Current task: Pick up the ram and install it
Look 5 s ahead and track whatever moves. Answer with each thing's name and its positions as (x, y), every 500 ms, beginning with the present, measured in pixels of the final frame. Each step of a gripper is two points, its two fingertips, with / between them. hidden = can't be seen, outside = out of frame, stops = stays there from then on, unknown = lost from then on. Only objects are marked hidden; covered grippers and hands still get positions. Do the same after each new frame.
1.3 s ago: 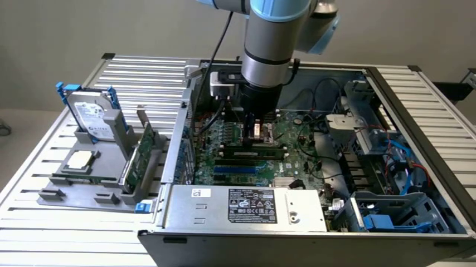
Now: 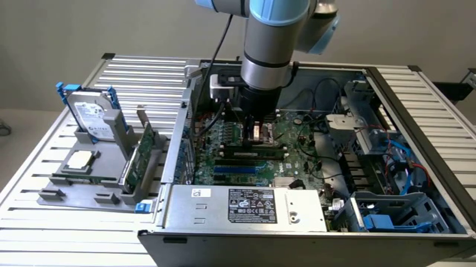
gripper: (246, 147)/(246, 147) (246, 148)/(246, 148) (246, 147)/(246, 148) (246, 145)/(246, 146) (249, 145)/(249, 145) (253, 145)/(253, 145) (258, 145)/(258, 145) (261, 145)/(261, 146) stops

